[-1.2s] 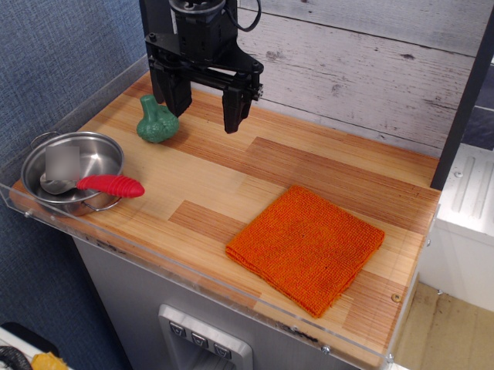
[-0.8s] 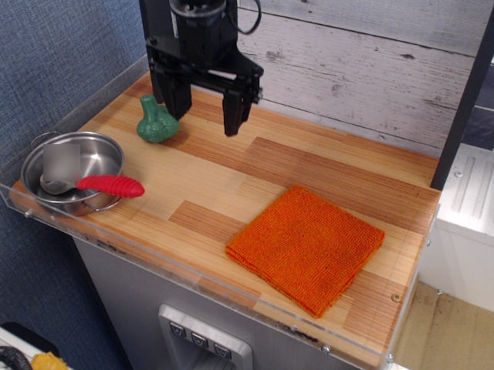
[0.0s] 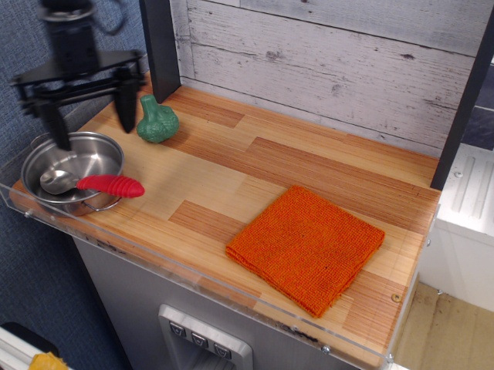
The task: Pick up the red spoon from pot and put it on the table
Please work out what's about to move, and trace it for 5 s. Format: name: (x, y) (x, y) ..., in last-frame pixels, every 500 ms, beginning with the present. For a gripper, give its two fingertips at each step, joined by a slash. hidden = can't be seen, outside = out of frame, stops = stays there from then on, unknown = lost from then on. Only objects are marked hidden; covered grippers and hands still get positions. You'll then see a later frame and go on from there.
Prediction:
red-handled spoon: (93, 184) (93, 184) (93, 184) (93, 184) (93, 184) (97, 180) (85, 160) (78, 135) (135, 119) (225, 127) (292, 142)
black robot gripper: (66, 150)/(129, 132) (44, 165)/(87, 133) (52, 184)/(85, 150) (59, 196)/(90, 161) (64, 201)/(92, 172) (73, 196)/(86, 181) (63, 178)/(73, 167) (58, 156)/(68, 145) (116, 140)/(124, 128) (203, 145)/(211, 133) (274, 158)/(281, 146)

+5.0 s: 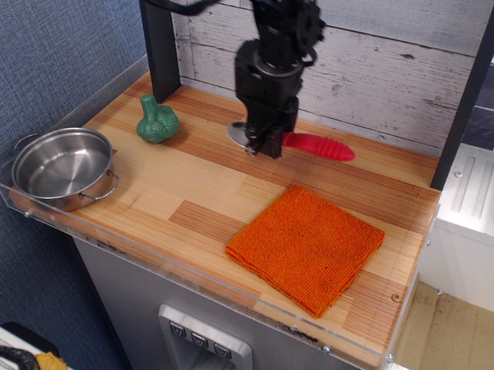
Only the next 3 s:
red-handled spoon: (292, 142) (311, 151) (311, 155) (311, 160) stops
black robot gripper: (274, 158)/(281, 146) (292, 163)/(300, 150) (283, 157)/(301, 135) (274, 151)/(302, 120) (236, 137)/(276, 115) (180, 124)/(237, 120) (154, 124)/(211, 133)

